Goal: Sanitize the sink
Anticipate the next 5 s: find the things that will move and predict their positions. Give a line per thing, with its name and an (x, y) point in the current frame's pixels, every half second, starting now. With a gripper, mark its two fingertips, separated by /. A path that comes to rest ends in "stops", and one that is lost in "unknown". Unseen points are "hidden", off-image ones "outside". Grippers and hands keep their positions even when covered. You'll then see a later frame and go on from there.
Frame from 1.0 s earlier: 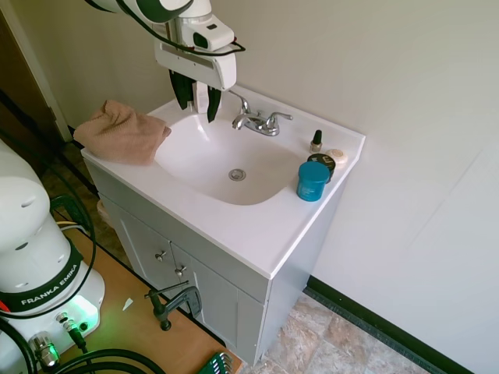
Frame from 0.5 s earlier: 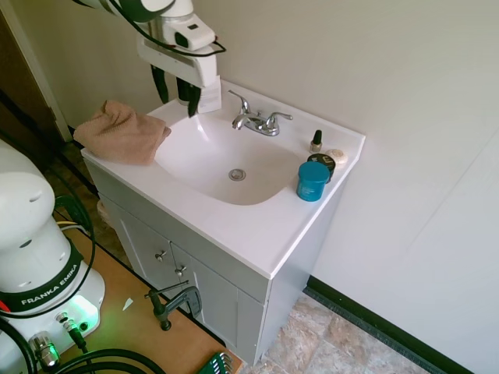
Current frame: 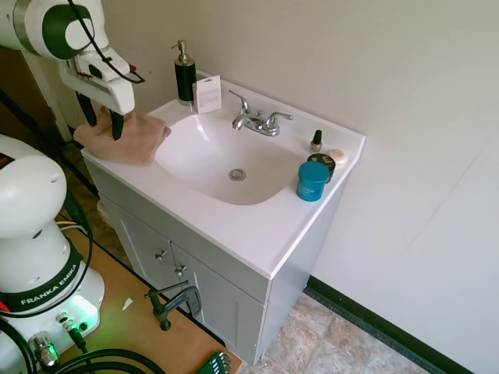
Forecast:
pinkish-brown towel: (122, 135) (123, 136) (125, 135) (127, 137) (133, 137) (158, 144) (190, 163) (223, 182) (248, 183) (250, 180) (245, 177)
gripper: (121, 130)/(99, 117) (122, 132)/(101, 120) (134, 136)/(112, 125) (139, 140)/(118, 130) (139, 138)/(127, 132) (159, 143)/(156, 139) (182, 166)/(180, 163) (228, 191)/(225, 189) (256, 188)/(252, 187) (255, 185)/(251, 185) (245, 183)/(241, 182)

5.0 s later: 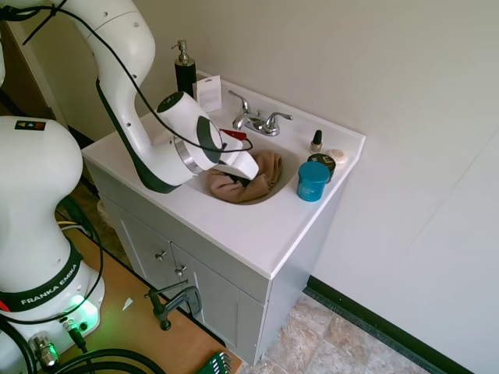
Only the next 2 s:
pinkish-brown towel: (245, 177) (231, 167) (209, 159) (184, 150) (164, 140)
gripper: (245, 183)/(241, 182) (227, 176)/(224, 174) (202, 164)/(201, 161) (176, 152)/(174, 150) (161, 140)/(158, 137)

